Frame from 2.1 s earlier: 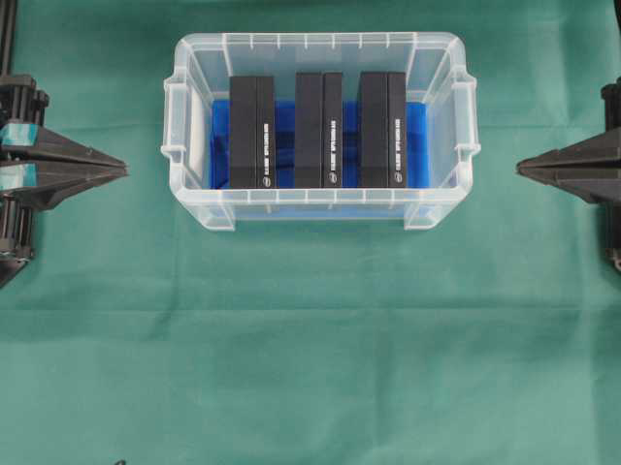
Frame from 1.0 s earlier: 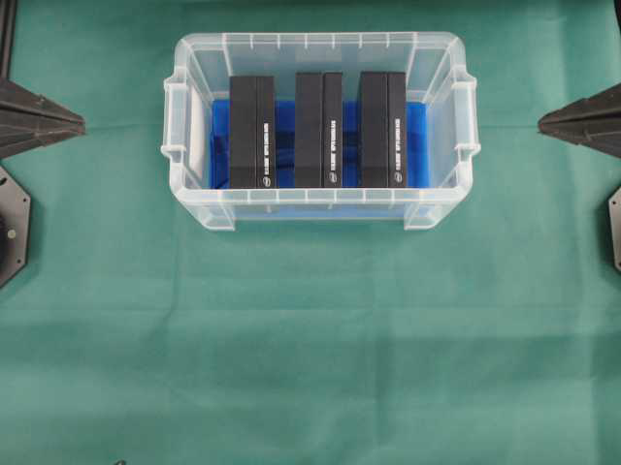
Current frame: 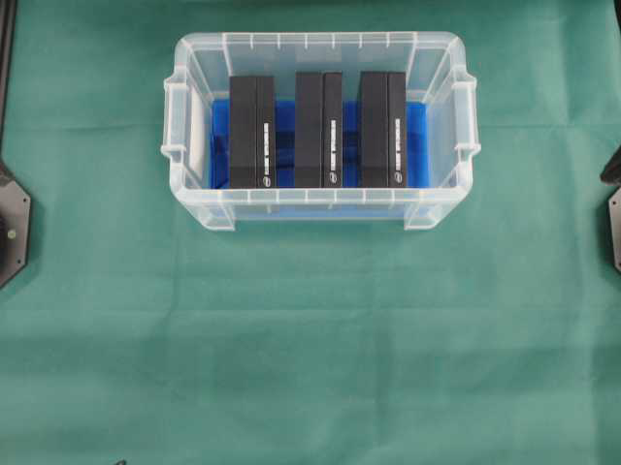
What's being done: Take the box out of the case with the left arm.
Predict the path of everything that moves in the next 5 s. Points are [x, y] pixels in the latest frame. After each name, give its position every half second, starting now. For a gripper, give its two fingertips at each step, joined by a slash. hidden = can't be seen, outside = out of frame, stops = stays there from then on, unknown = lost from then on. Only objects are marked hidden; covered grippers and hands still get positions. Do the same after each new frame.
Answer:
robot's left gripper: [5, 166]/[5, 167] outside outside outside/[15, 171] outside/[43, 179] outside/[42, 146] outside/[43, 98] outside/[43, 94] outside/[50, 93] [75, 80]/[147, 86] [192, 80]/[266, 86]
robot's right gripper: [607, 181]/[608, 178] [613, 179]/[614, 176] outside outside outside outside outside outside outside outside [615, 175]/[617, 172]

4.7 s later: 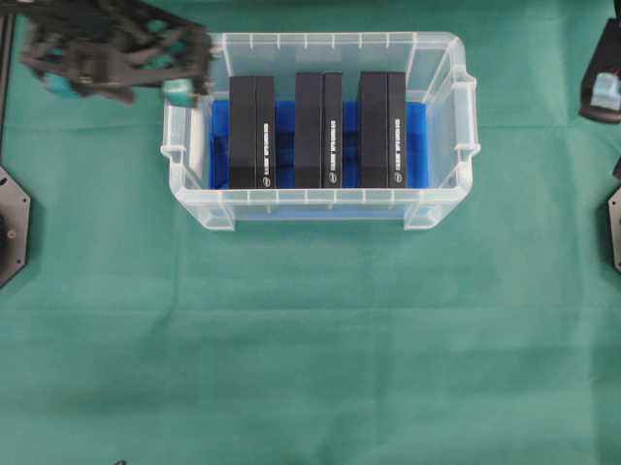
robot's left gripper: [128, 83]/[201, 89] [232, 80]/[306, 86] [288, 89]/[362, 96] [289, 93]/[362, 101] [287, 92]/[359, 101] [288, 92]/[360, 99] [288, 93]/[361, 100] [286, 99]/[357, 106] [287, 111]/[354, 117] [283, 112]/[348, 116] [292, 116]/[354, 120]
robot's right gripper: [619, 176]/outside [614, 170]/[615, 167] [613, 169]/[615, 166] [613, 169]/[614, 166] [610, 169]/[612, 166] stops

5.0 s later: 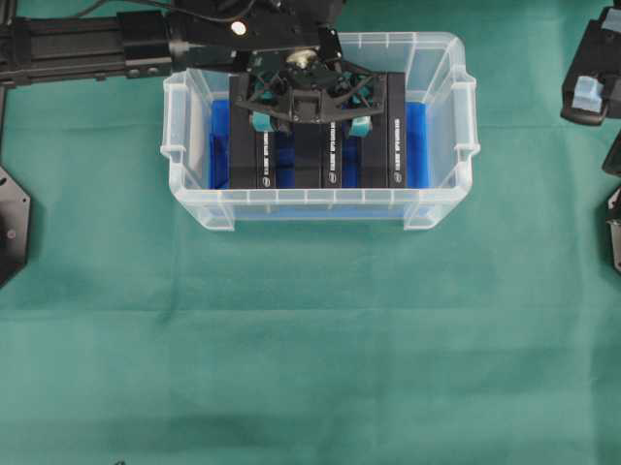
black camera box: [318, 136] [316, 136] [315, 136] [316, 133] [316, 120] [315, 100] [313, 80] [312, 80] [311, 81] [311, 81] [310, 164]
robot's left gripper: [292, 116]/[354, 120] [294, 122]/[349, 126] [302, 123]/[342, 126] [298, 123]/[339, 126] [307, 93]/[353, 96] [297, 53]/[350, 55] [290, 44]/[344, 46] [288, 44]/[343, 46] [288, 44]/[342, 46] [288, 44]/[342, 46] [290, 56]/[345, 59]

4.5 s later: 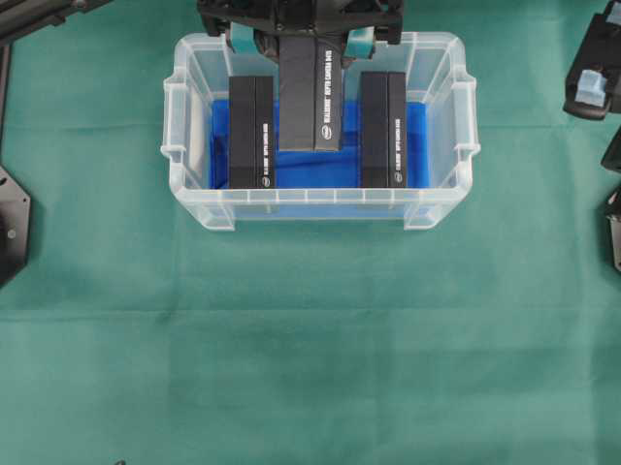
black camera box: [310, 81] [310, 165] [309, 249] [309, 332] [303, 327] [300, 325] [299, 327] [298, 330] [298, 330] [301, 322] [304, 317]
robot's left gripper: [288, 44]/[342, 46] [290, 56]/[345, 59] [300, 149]/[357, 153] [286, 289]/[345, 294] [280, 303]/[338, 309] [288, 304]/[337, 308] [281, 310]/[325, 313] [281, 313]/[324, 316] [281, 315]/[324, 318] [272, 314]/[336, 318] [269, 307]/[335, 310]

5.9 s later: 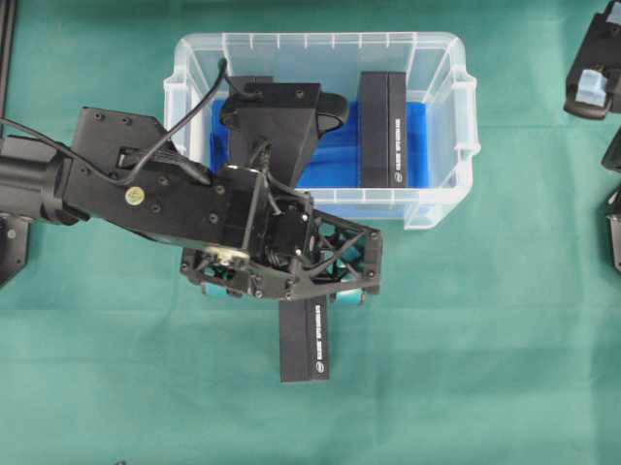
robot's left gripper: [267, 263]/[345, 267] [215, 266]/[292, 272] [87, 271]/[163, 280] [53, 244]/[128, 248] [46, 156]/[119, 157] [44, 105]/[116, 104] [45, 105]/[117, 103] [46, 105]/[117, 104] [46, 106]/[118, 104] [128, 95]/[198, 94] [229, 93]/[299, 95]

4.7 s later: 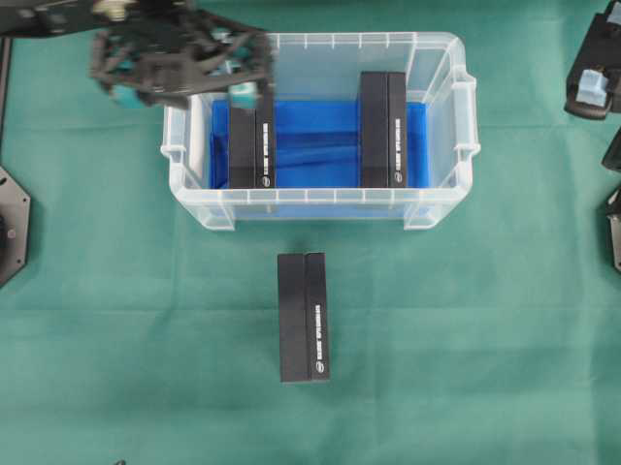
black camera box: [252, 138] [252, 138] [252, 138] [252, 138] [252, 138] [252, 138] [252, 138] [252, 138] [252, 138] [253, 138] [245, 127]
robot's left gripper: [183, 91]/[253, 91] [226, 93]/[297, 96] [223, 94]/[294, 98] [222, 95]/[293, 99] [215, 110]/[283, 115] [224, 127]/[287, 131] [227, 138]/[288, 143] [230, 137]/[290, 140] [242, 137]/[282, 138] [243, 137]/[283, 137] [230, 122]/[274, 123]

